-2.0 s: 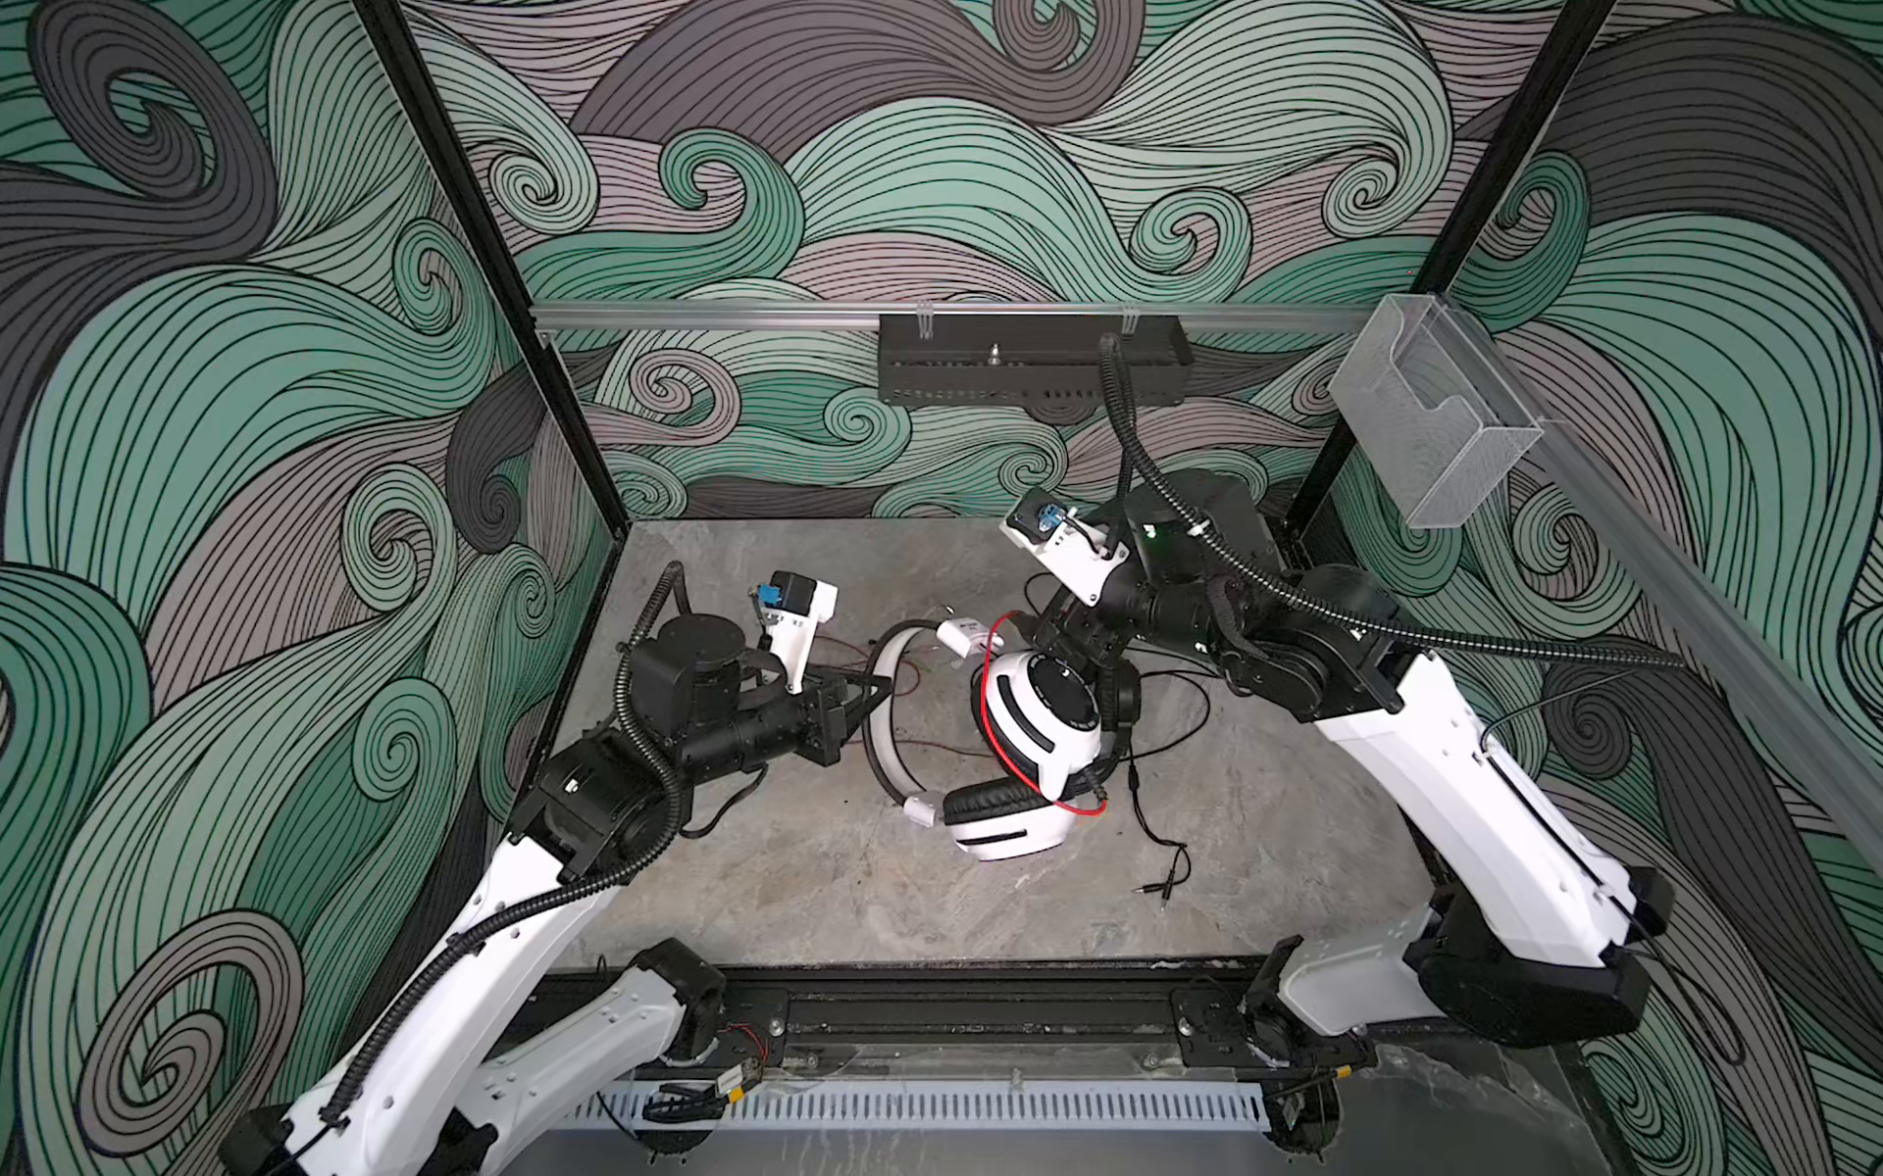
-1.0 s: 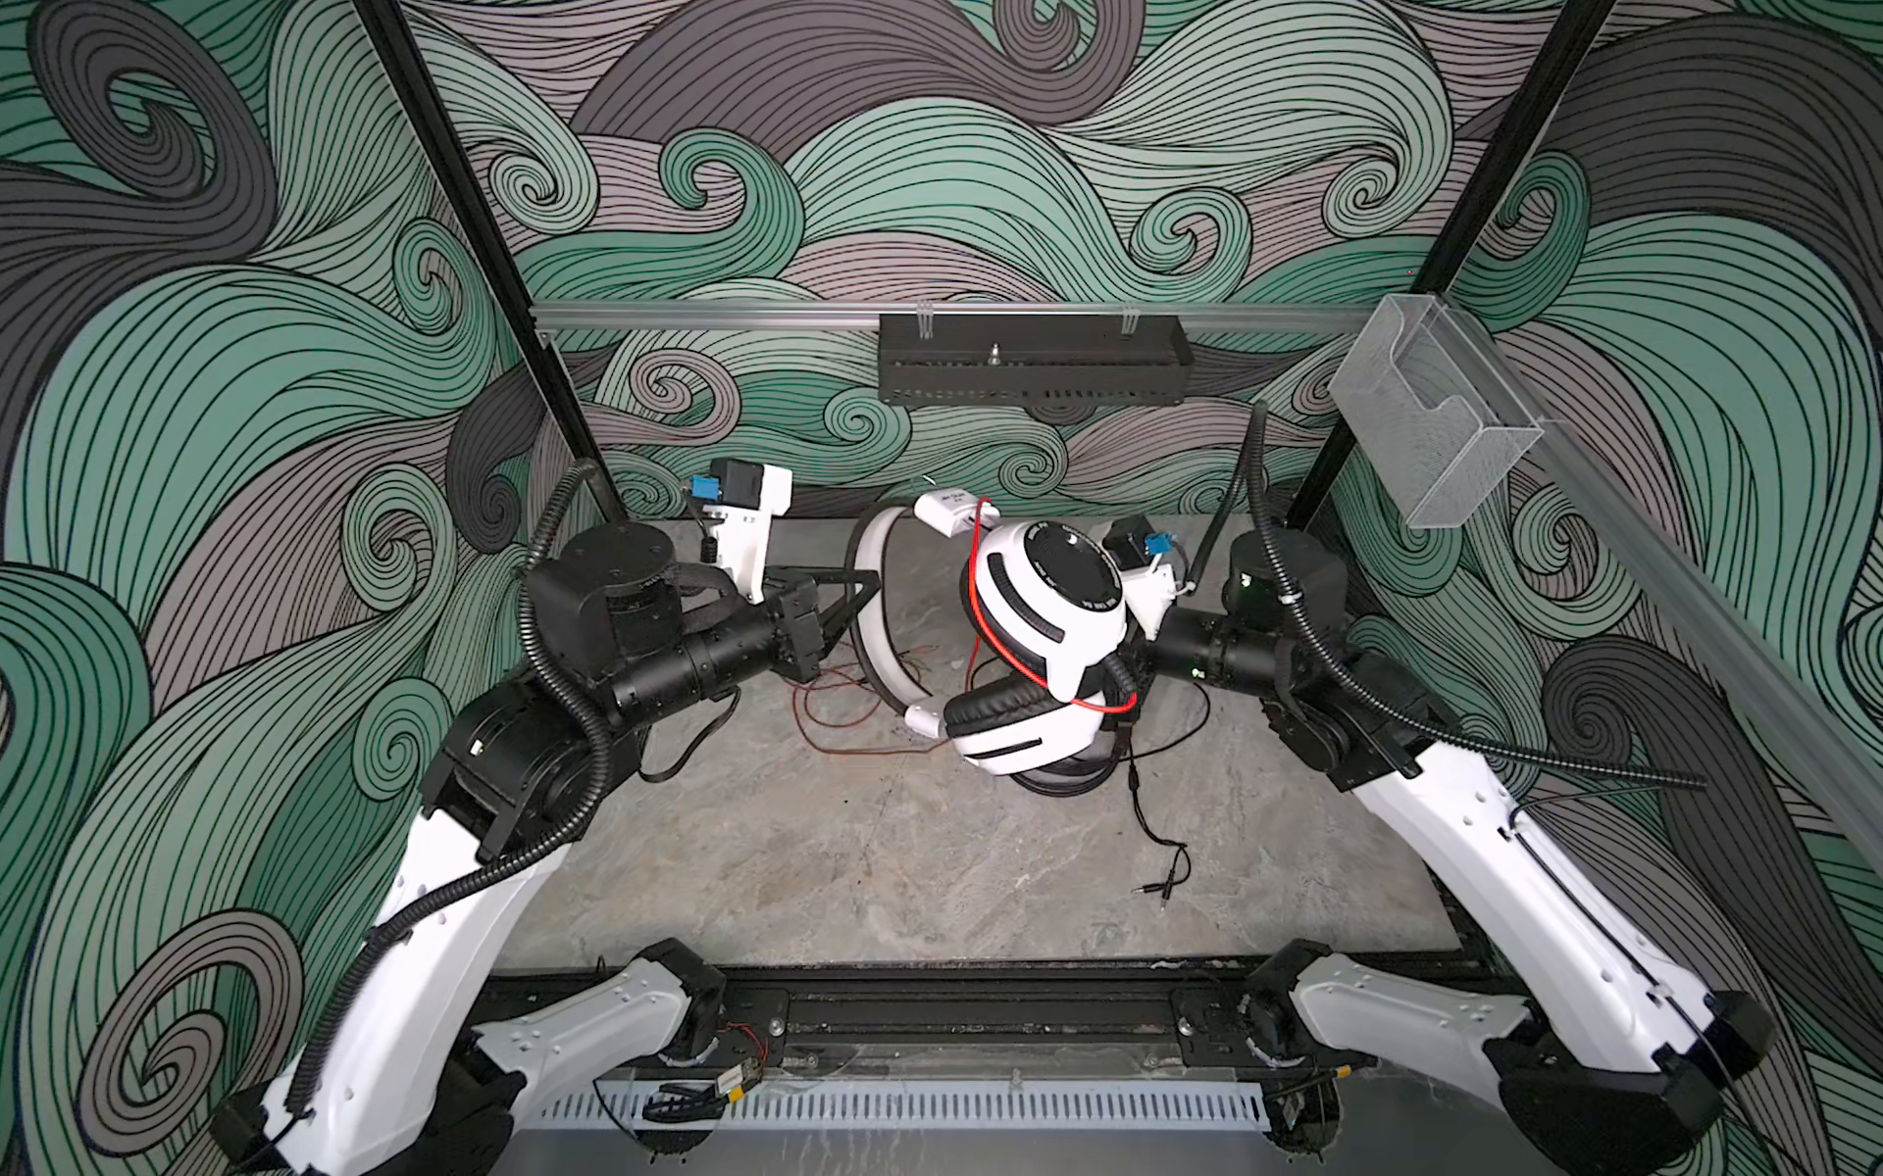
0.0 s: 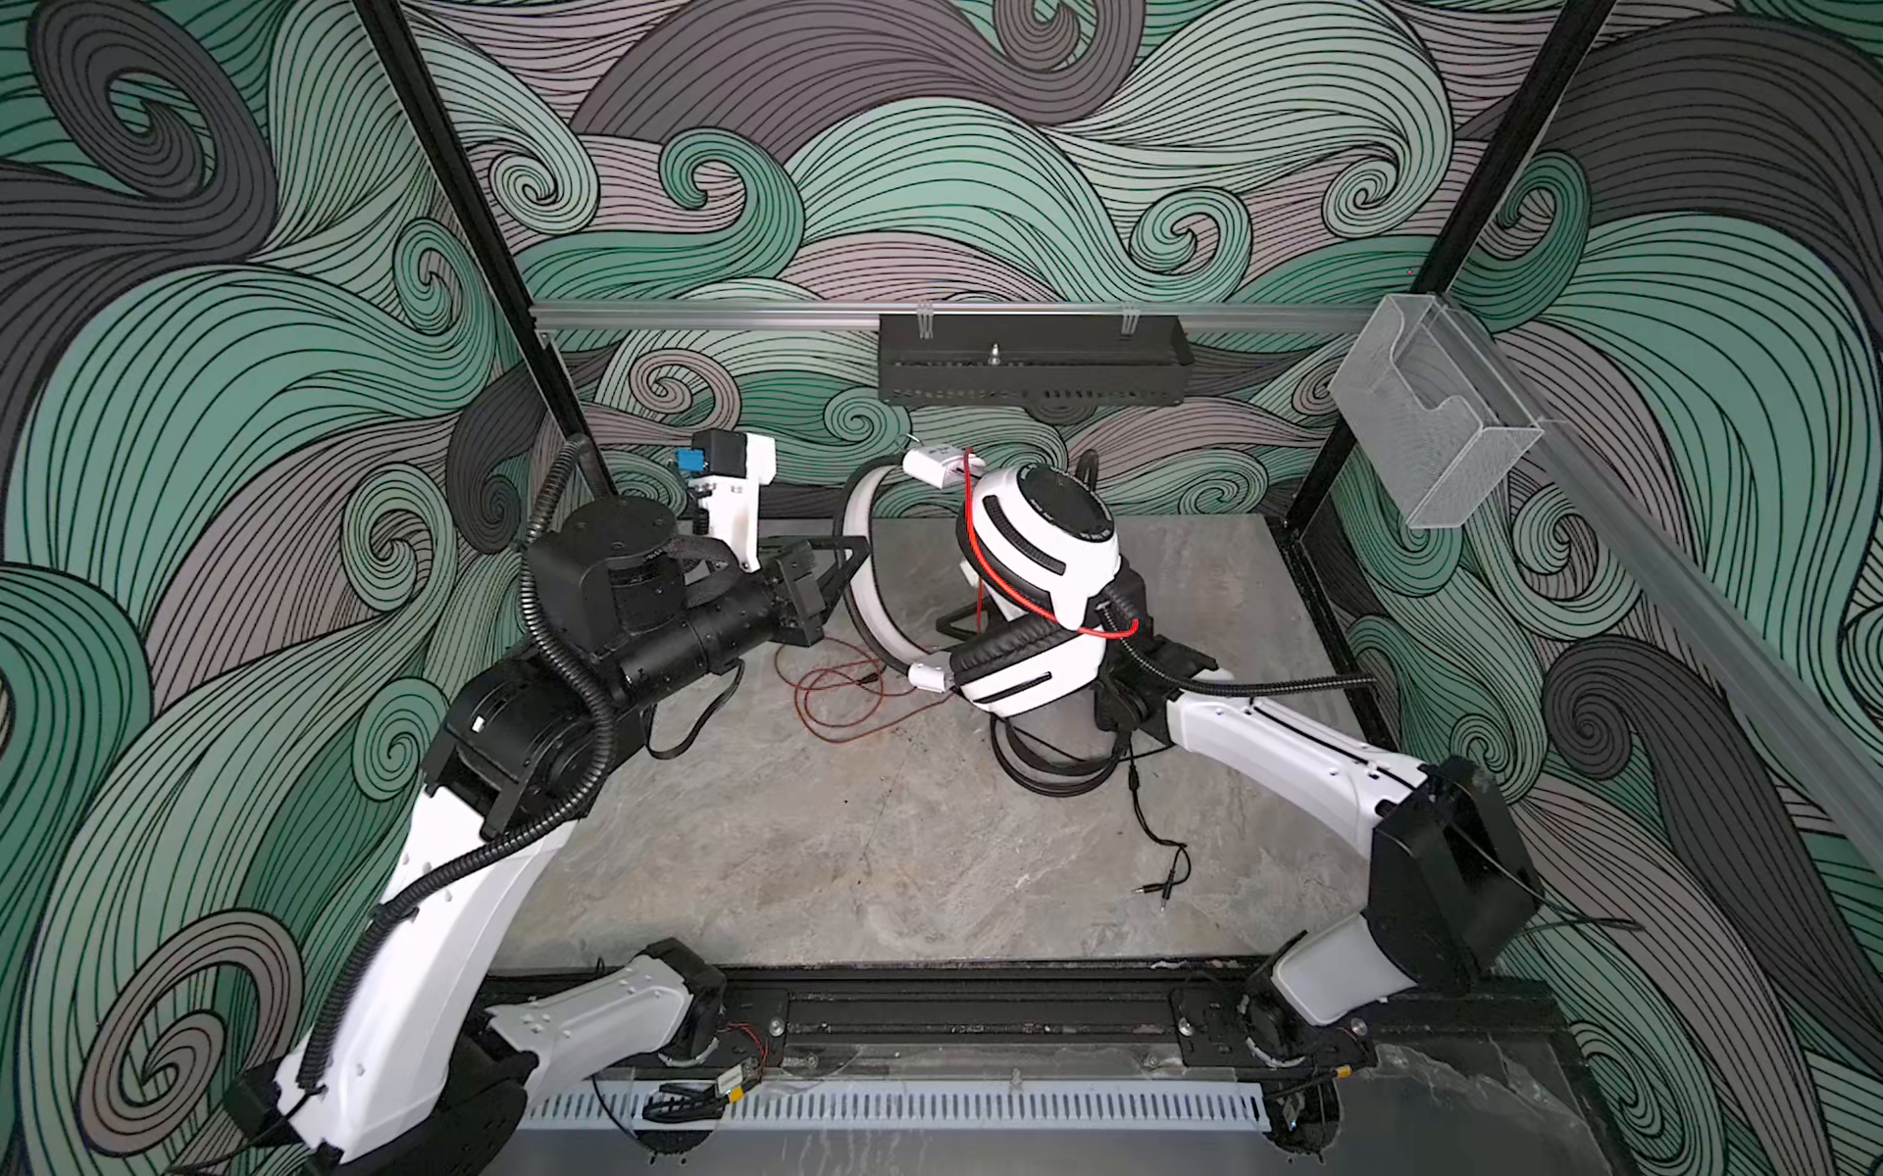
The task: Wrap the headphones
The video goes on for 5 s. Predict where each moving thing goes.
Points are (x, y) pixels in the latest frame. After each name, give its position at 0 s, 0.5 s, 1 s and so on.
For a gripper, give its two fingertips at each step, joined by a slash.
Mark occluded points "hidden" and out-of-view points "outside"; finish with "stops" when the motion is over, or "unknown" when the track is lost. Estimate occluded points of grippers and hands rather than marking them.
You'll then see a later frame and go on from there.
white headphones with red cable: (992, 582) (965, 531) (938, 481) (931, 546) (929, 640) (927, 735) (946, 790) (973, 773) (992, 707) (1008, 631) (1003, 614)
robot's left gripper: (863, 546)/(865, 546) (859, 512)/(861, 512) (807, 499)/(809, 498) (779, 507)/(781, 505) (814, 598)/(816, 598) (825, 672)/(827, 673) (855, 714)/(857, 716) (864, 684)/(866, 685) (883, 636)/(885, 636) (878, 573)/(880, 574) (867, 564)/(869, 564)
robot's right gripper: (916, 663)/(938, 625) (911, 660)/(920, 646) (968, 659)/(969, 658) (987, 725)/(988, 723) (1006, 684)/(1007, 681) (1012, 663)/(1013, 660) (1013, 700)/(1019, 675) (1006, 699)/(1031, 645) (964, 685)/(984, 636) (954, 700)/(971, 655) (965, 724)/(983, 681)

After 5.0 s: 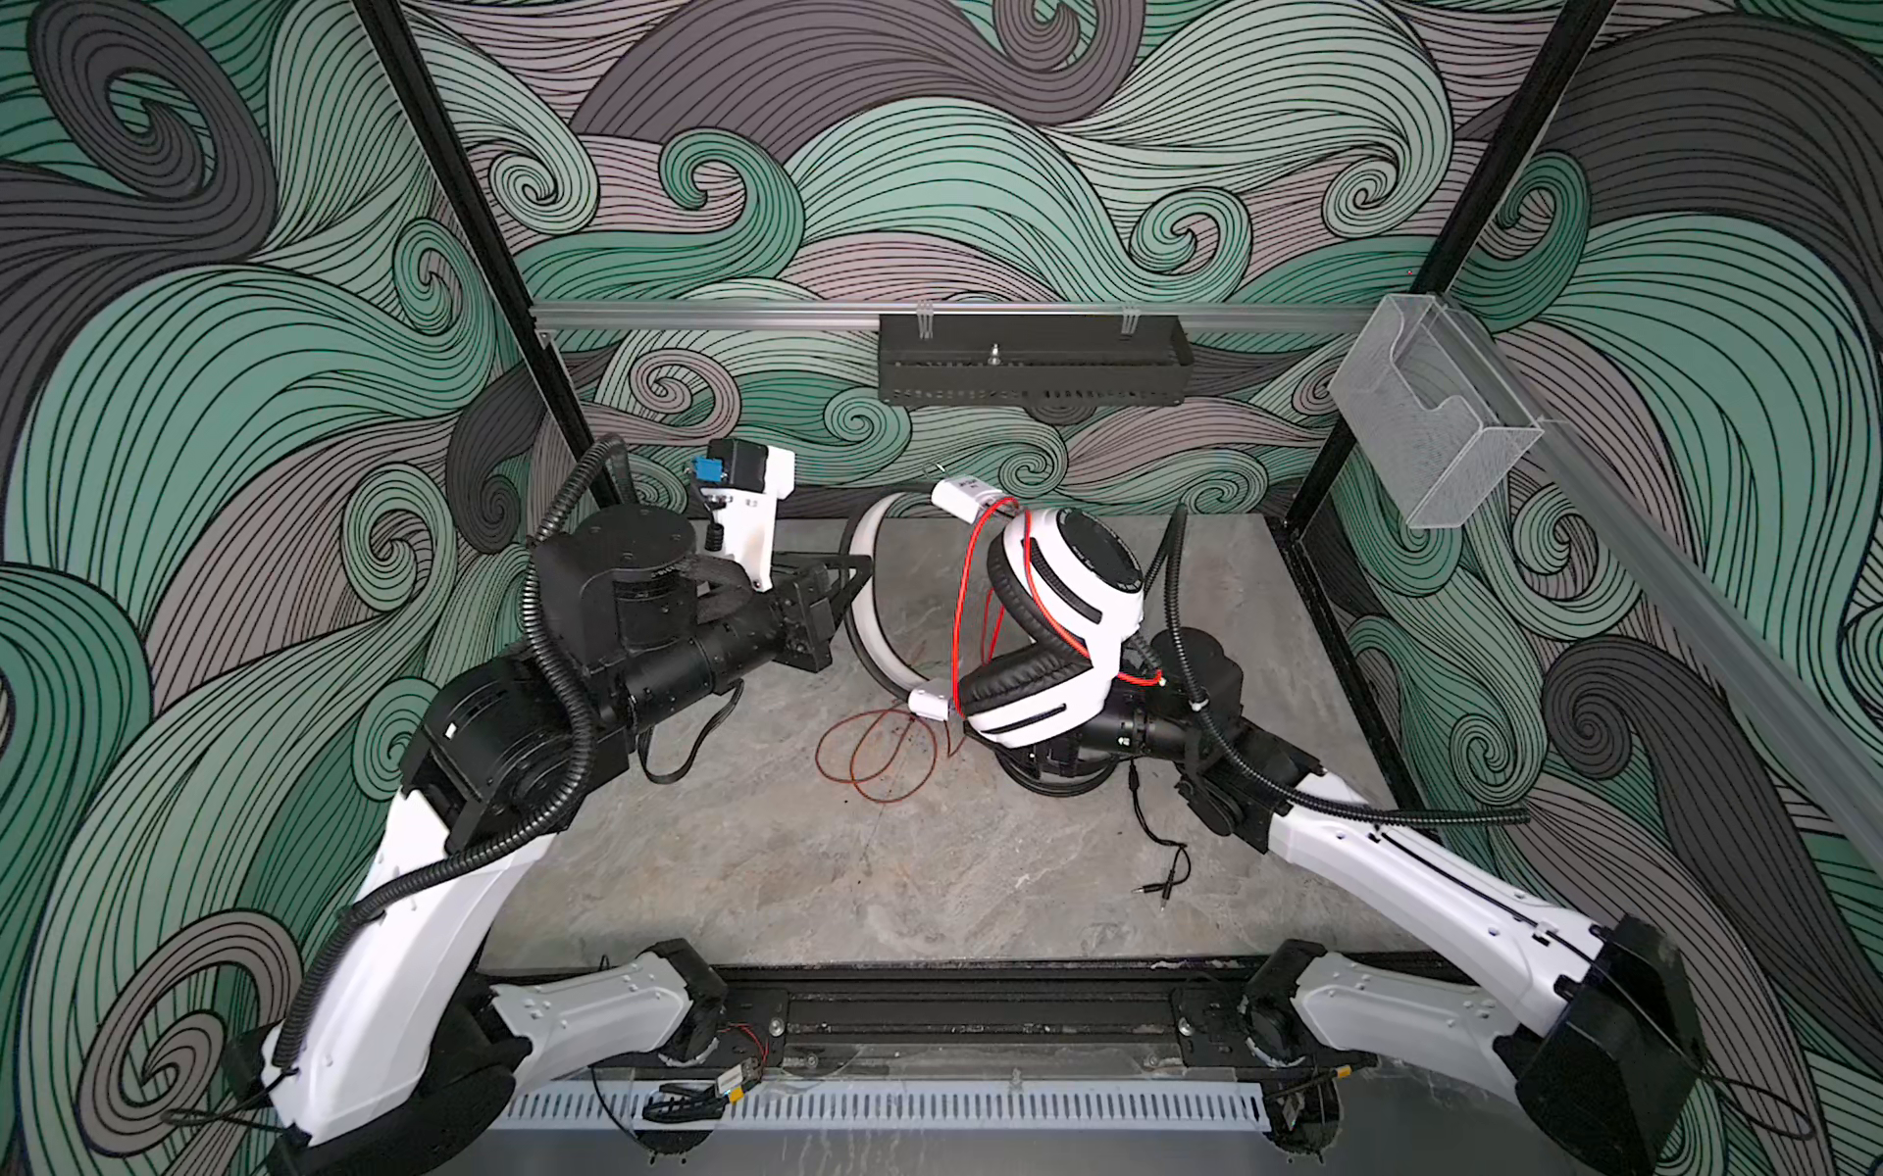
white headphones with red cable: (1003, 614) (997, 603) (992, 588) (966, 533) (921, 486) (877, 497) (888, 598) (916, 726) (946, 792) (976, 751) (1003, 682)
robot's left gripper: (867, 564)/(869, 564) (861, 558)/(863, 558) (855, 551)/(857, 551) (847, 521)/(850, 520) (791, 505)/(792, 504) (743, 512)/(745, 511) (784, 591)/(786, 592) (827, 688)/(829, 689) (856, 704)/(858, 705) (867, 657)/(870, 659) (877, 592)/(879, 593)
robot's right gripper: (965, 724)/(983, 681) (959, 712)/(977, 672) (938, 704)/(952, 676) (925, 706)/(936, 688) (930, 720)/(931, 718) (960, 788)/(961, 786) (976, 736)/(977, 734) (1006, 694)/(1007, 691) (1027, 706)/(1037, 680) (995, 691)/(1019, 646) (956, 695)/(976, 659)

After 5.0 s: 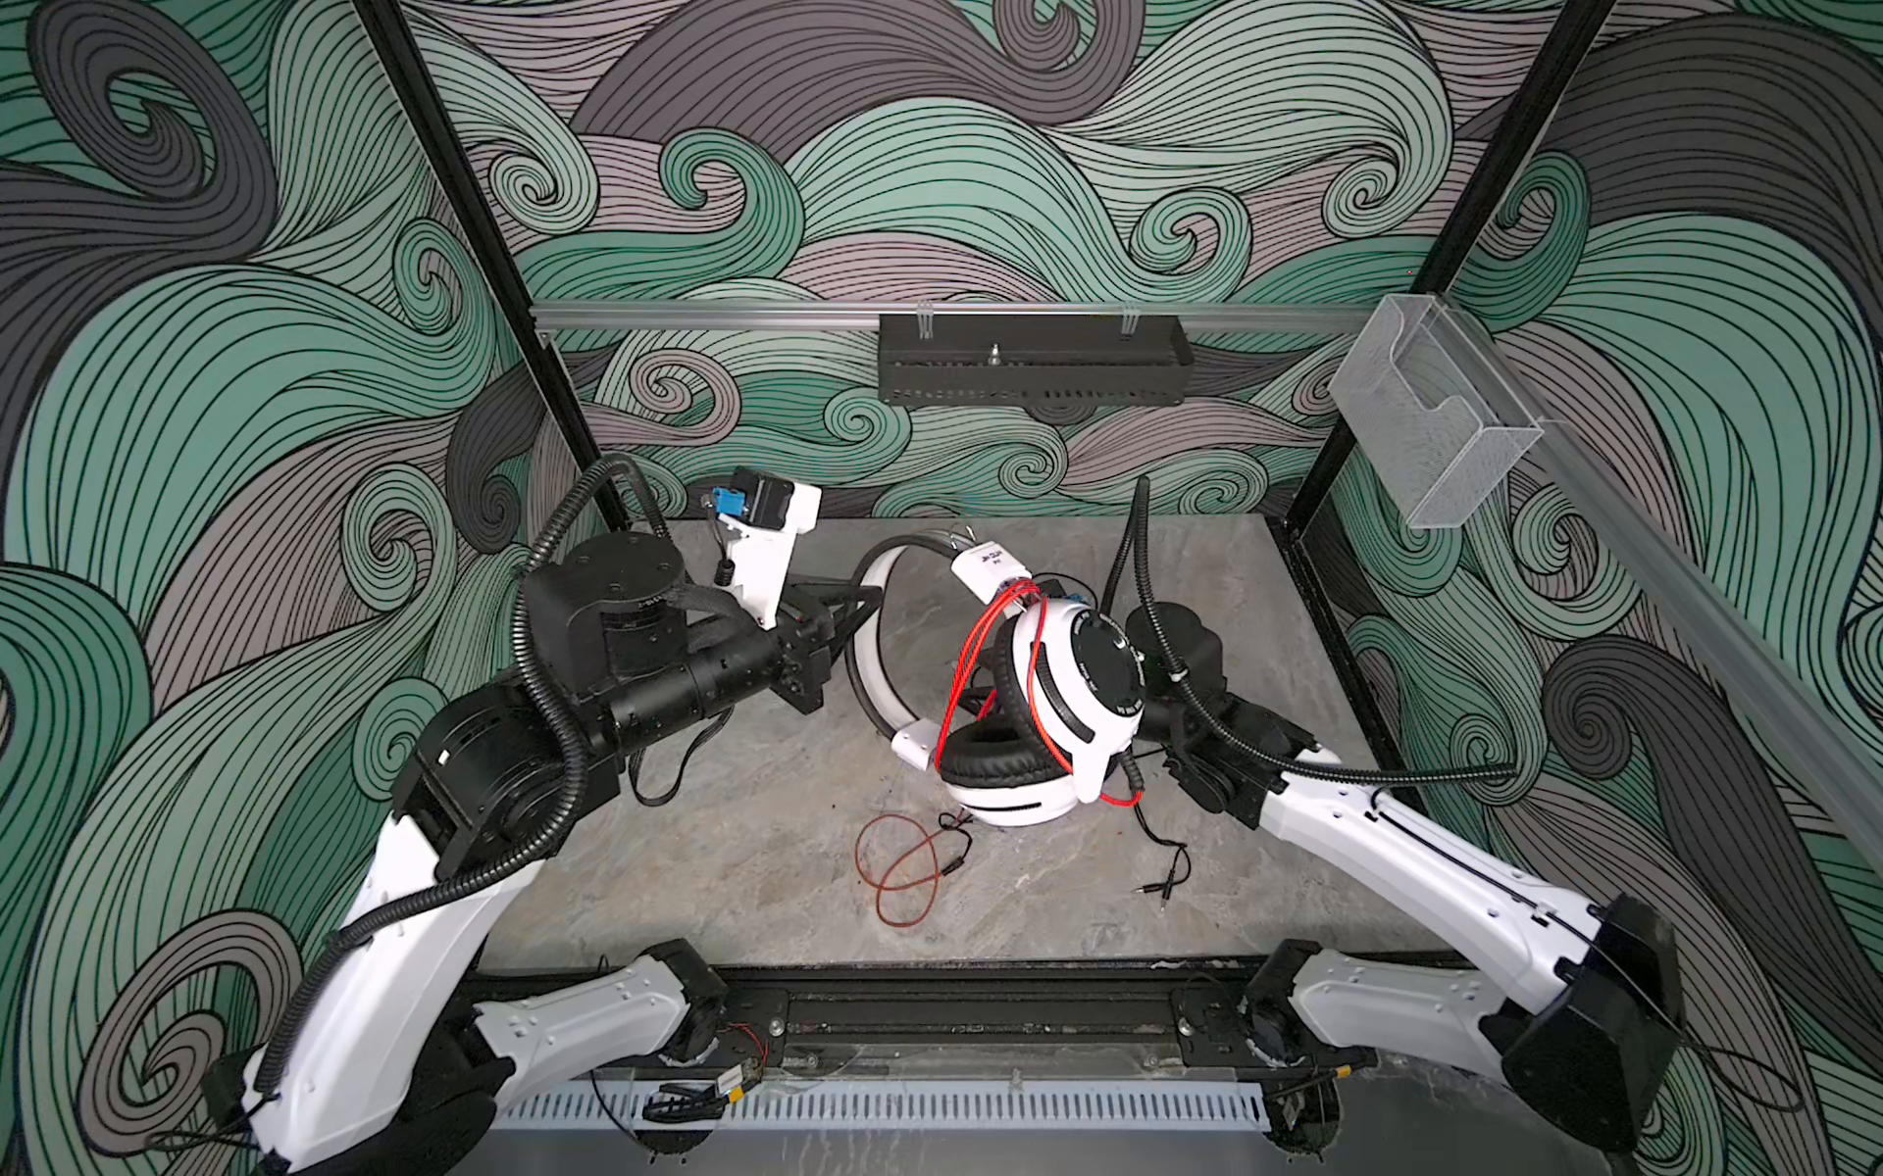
white headphones with red cable: (1003, 682) (1021, 573) (953, 467) (891, 406) (924, 570) (951, 601) (979, 631) (1006, 661) (998, 539) (976, 429) (920, 414)
robot's left gripper: (877, 592)/(879, 593) (875, 498)/(877, 499) (801, 446)/(803, 445) (743, 426)/(746, 425) (810, 527)/(813, 527) (843, 642)/(845, 644) (879, 654)/(882, 655) (877, 577)/(879, 578) (866, 463)/(868, 463) (817, 400)/(820, 400) (747, 405)/(749, 404)
robot's right gripper: (956, 695)/(976, 659) (943, 691)/(958, 666) (956, 696)/(957, 694) (956, 735)/(957, 732) (978, 659)/(979, 656) (1033, 620)/(1034, 617) (1038, 630)/(1049, 612) (997, 646)/(1013, 616) (971, 649)/(981, 628) (968, 669)/(968, 668) (953, 737)/(954, 735)

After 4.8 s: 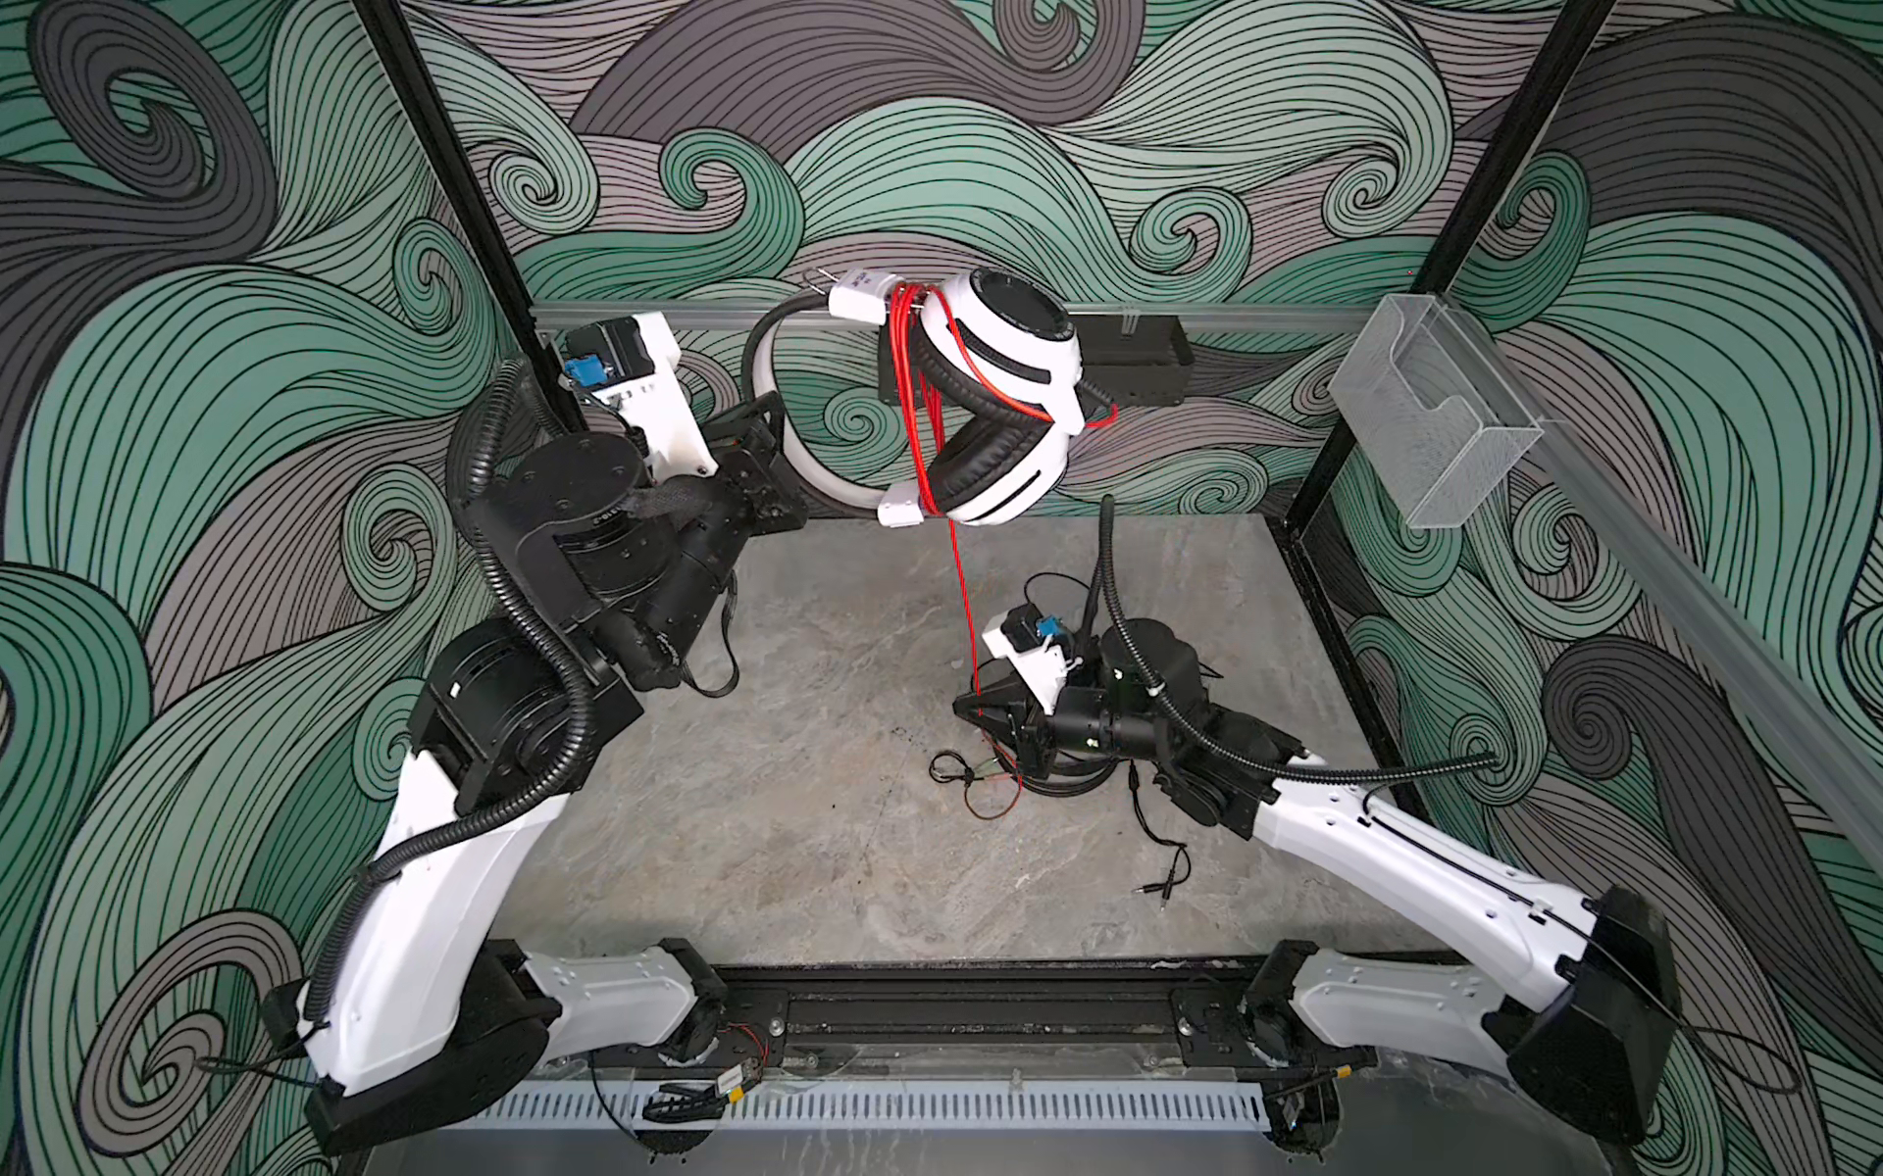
white headphones with red cable: (930, 394) (906, 444) (924, 629) (953, 682) (983, 735) (993, 710) (1015, 647) (1018, 598) (976, 513) (944, 496) (945, 510)
robot's left gripper: (772, 402)/(775, 401) (773, 446)/(775, 446) (827, 582)/(830, 583) (853, 673)/(855, 674) (873, 666)/(875, 668) (873, 619)/(875, 620) (882, 559)/(885, 560) (876, 526)/(879, 527) (839, 474)/(841, 474) (780, 460)/(783, 460) (800, 519)/(803, 518)
robot's right gripper: (955, 707)/(956, 705) (966, 729)/(968, 726) (975, 671)/(976, 667) (1010, 648)/(1011, 645) (1042, 639)/(1045, 632) (1020, 649)/(1038, 618) (1003, 668)/(1019, 634) (982, 694)/(989, 681) (980, 700)/(980, 698) (978, 742)/(979, 739) (976, 784)/(977, 781)

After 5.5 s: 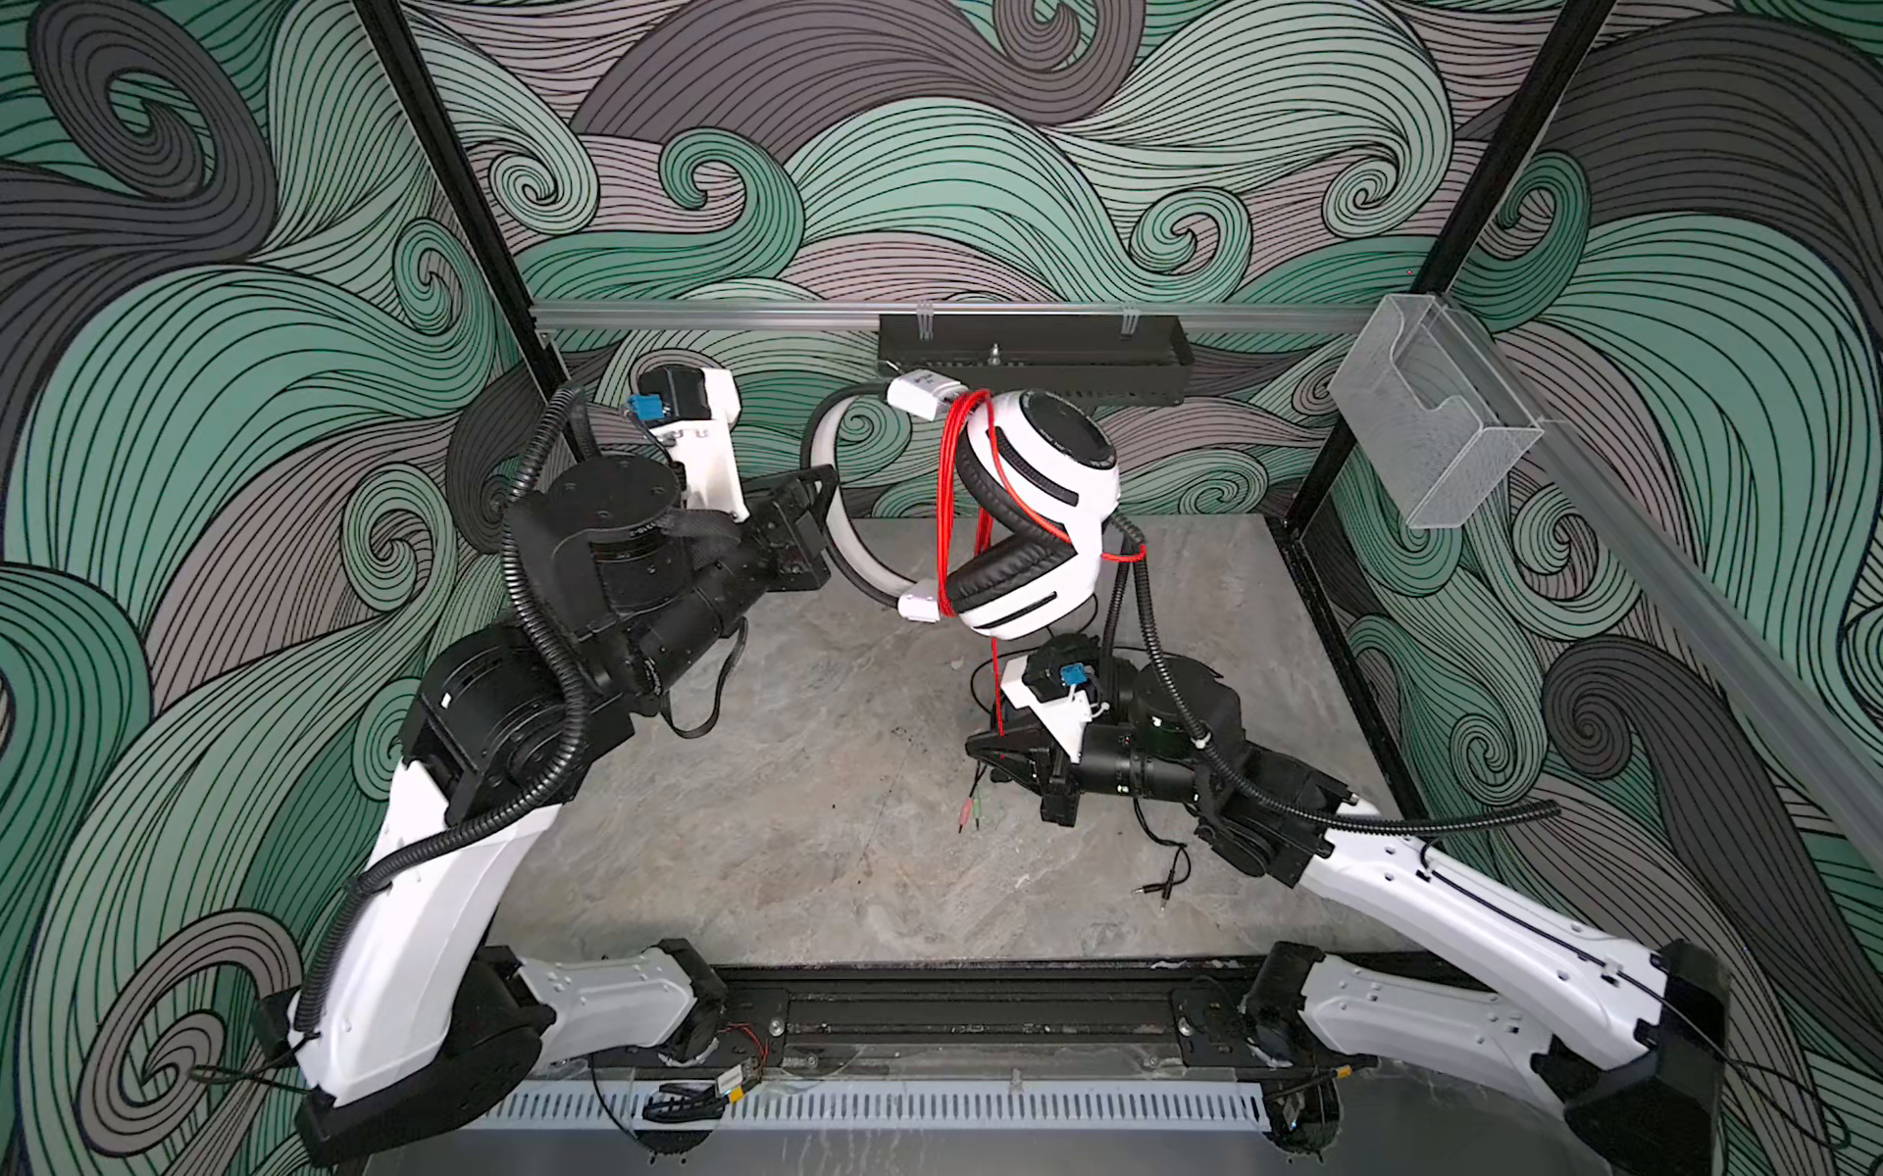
white headphones with red cable: (977, 506) (1050, 529) (1051, 509) (1054, 509) (1056, 511) (1050, 508) (1042, 502) (1015, 497) (1010, 497) (983, 499) (954, 507)
robot's left gripper: (826, 473)/(829, 473) (898, 499)/(901, 499) (896, 481)/(898, 481) (901, 482)/(904, 482) (905, 491)/(907, 491) (900, 488)/(902, 487) (893, 487)/(896, 486) (869, 490)/(871, 490) (868, 489)/(870, 489) (836, 497)/(839, 497) (806, 514)/(809, 513)
robot's right gripper: (968, 748)/(968, 745) (944, 747)/(949, 730) (938, 744)/(944, 723) (934, 757)/(940, 737) (940, 760)/(941, 758) (948, 775)/(950, 766) (953, 781)/(954, 778) (966, 793)/(970, 783) (966, 806)/(974, 784) (984, 805)/(987, 797) (1003, 801)/(1004, 799)

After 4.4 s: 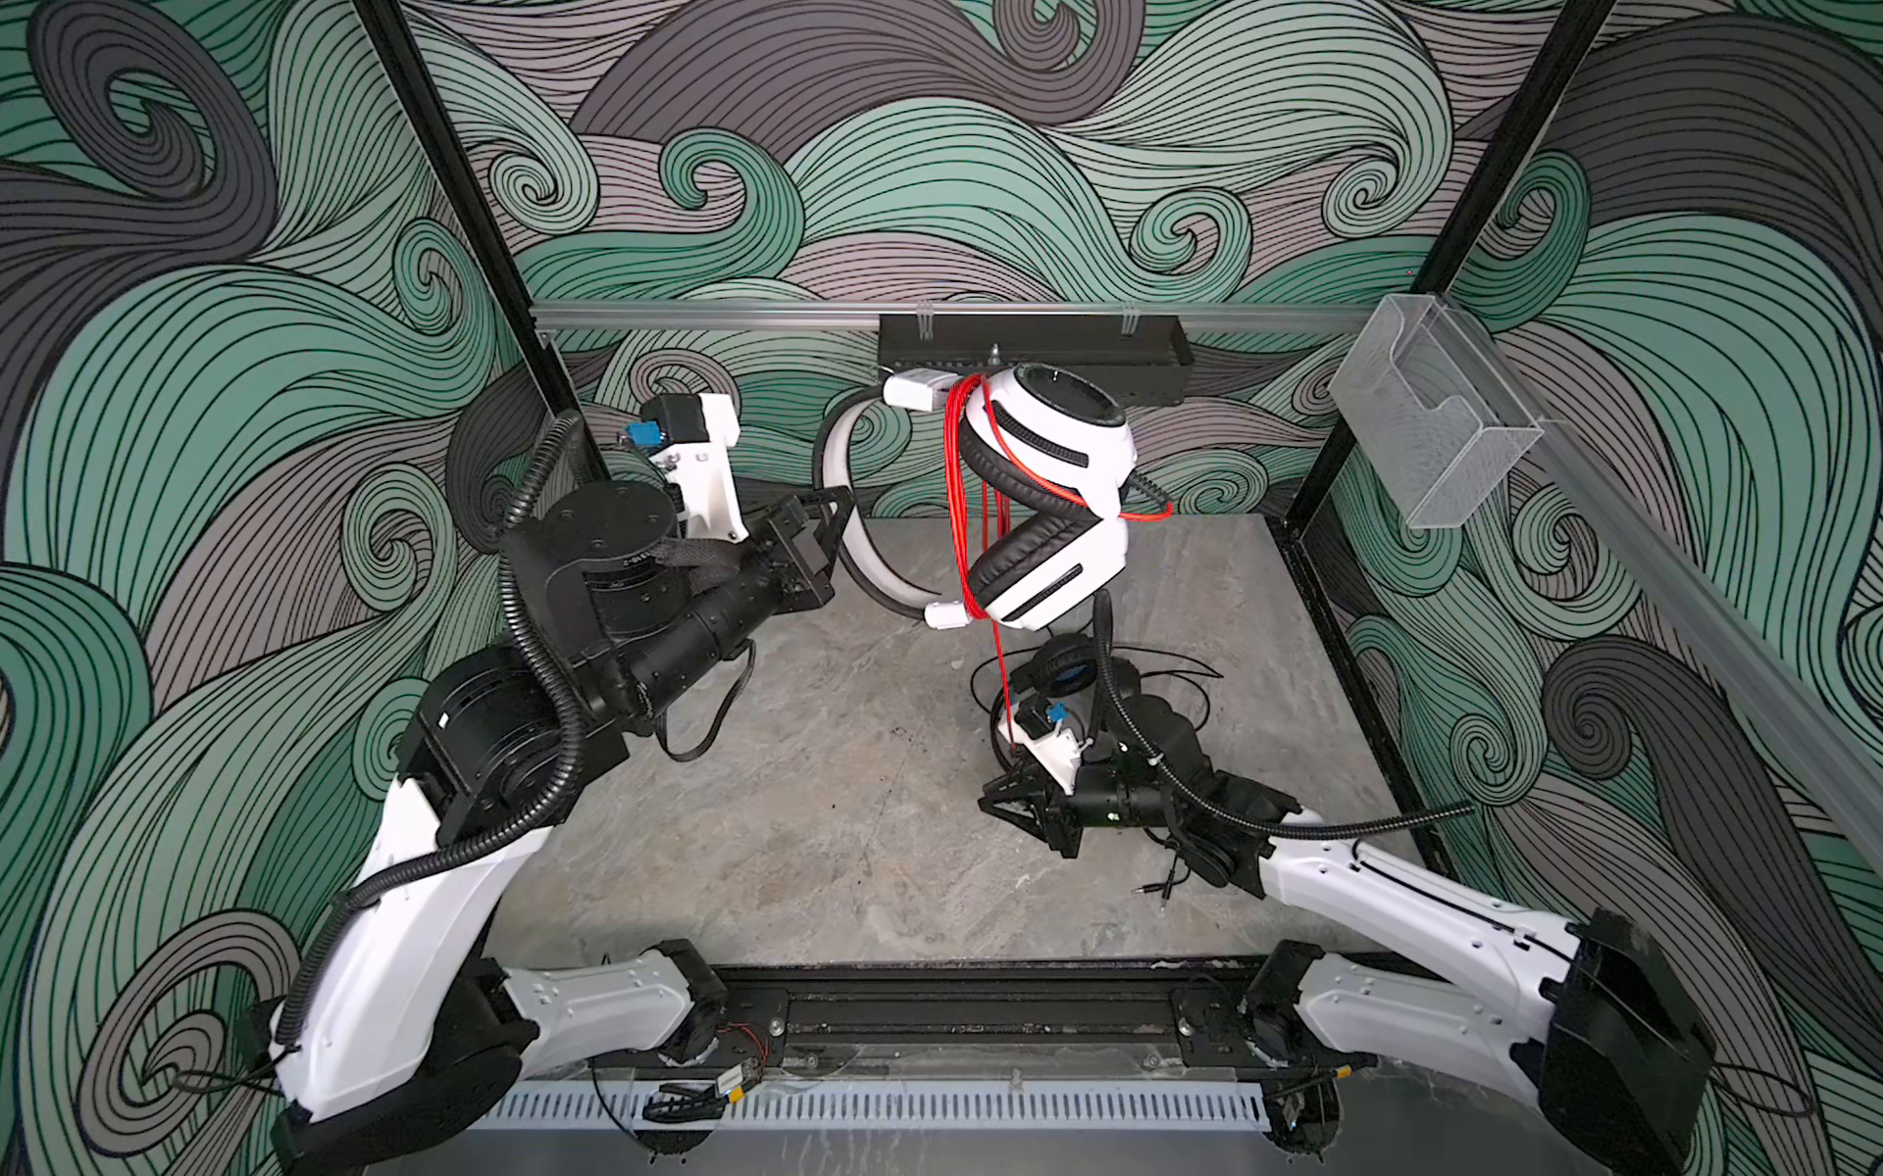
white headphones with red cable: (989, 497) (960, 505) (941, 529) (941, 564) (924, 554) (927, 539) (908, 504) (884, 511) (903, 582) (882, 499) (897, 504)
robot's left gripper: (844, 496)/(846, 495) (813, 506)/(816, 505) (805, 516)/(807, 515) (800, 598)/(802, 597) (782, 580)/(785, 579) (799, 545)/(801, 544) (767, 506)/(770, 505) (770, 532)/(773, 531) (791, 588)/(793, 587) (768, 519)/(770, 518) (790, 505)/(792, 504)
robot's right gripper: (980, 804)/(984, 793) (998, 803)/(999, 801) (998, 815)/(1002, 807) (1000, 844)/(1002, 840) (991, 840)/(994, 834) (983, 829)/(983, 827) (1009, 797)/(1009, 795) (1070, 747)/(1070, 743) (1047, 734)/(1048, 731) (1042, 803)/(1043, 799) (993, 852)/(993, 849)

